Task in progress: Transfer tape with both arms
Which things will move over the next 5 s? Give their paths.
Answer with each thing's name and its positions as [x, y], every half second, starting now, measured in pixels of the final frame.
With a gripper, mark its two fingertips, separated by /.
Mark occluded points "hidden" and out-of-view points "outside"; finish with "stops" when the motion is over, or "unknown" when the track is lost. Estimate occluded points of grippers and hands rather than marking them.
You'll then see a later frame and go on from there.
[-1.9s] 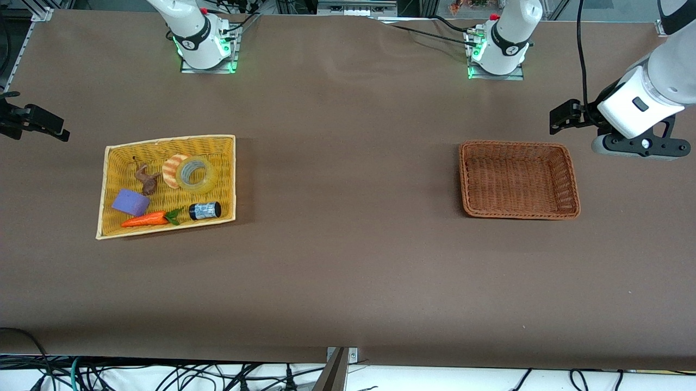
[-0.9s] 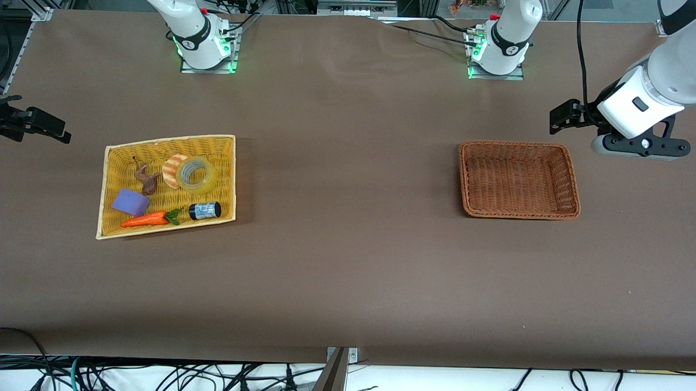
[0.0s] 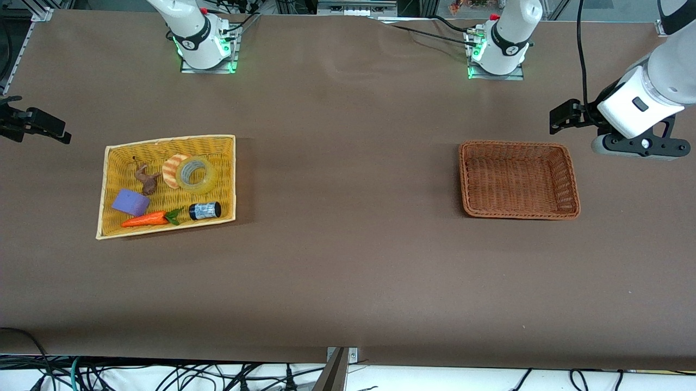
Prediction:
robot's right gripper: [24, 138]/[67, 140] [24, 137]/[68, 139] [36, 139]/[78, 140] [91, 155]/[129, 154] [139, 178]/[172, 178] [176, 179]/[205, 180] [184, 177]/[212, 178] [190, 176]/[218, 177] [200, 176]/[220, 176] [209, 177]/[215, 177] [207, 172]/[214, 172]

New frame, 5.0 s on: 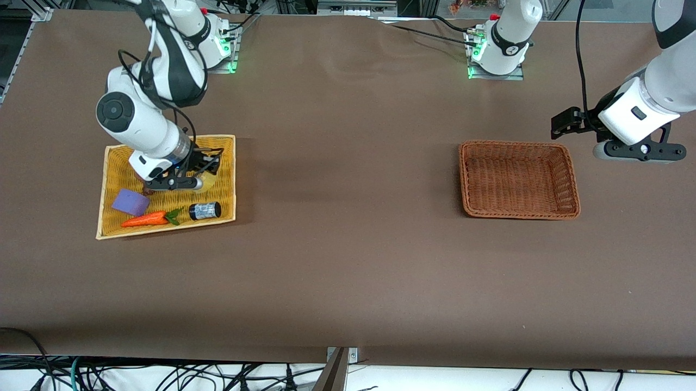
yellow tape roll: [199, 175] [280, 171] [339, 167] [348, 169] [351, 171] [351, 171] [351, 171] [351, 171] [351, 171] [353, 170] [391, 171]
robot's left gripper: [554, 134]/[596, 137] [554, 135]/[596, 137] [544, 146]/[582, 148] [536, 158]/[572, 159] [497, 166]/[530, 166] [441, 166]/[471, 164] [381, 151]/[409, 148] [349, 155]/[375, 150] [354, 168]/[378, 162] [358, 164]/[370, 161] [390, 166]/[397, 165]
robot's right gripper: [207, 172]/[214, 172] [291, 167]/[298, 168] [348, 166]/[355, 167] [359, 172]/[366, 173] [357, 173]/[371, 175] [317, 172]/[350, 172] [179, 179]/[219, 177] [77, 161]/[118, 158] [20, 150]/[65, 151] [18, 122]/[63, 125] [38, 106]/[81, 107]

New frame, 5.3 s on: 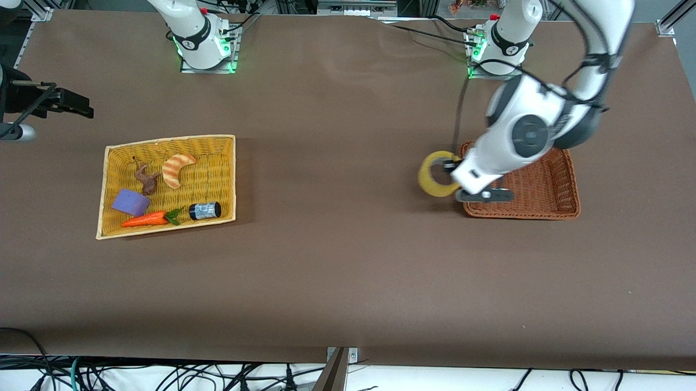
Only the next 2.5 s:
yellow tape roll: [439, 174] [467, 174] [494, 175] stops
robot's left gripper: [456, 172]/[464, 172] [517, 178]/[524, 180] [509, 177]/[521, 181] [522, 171]/[553, 183] [554, 129]/[594, 145] [557, 128]/[600, 140]

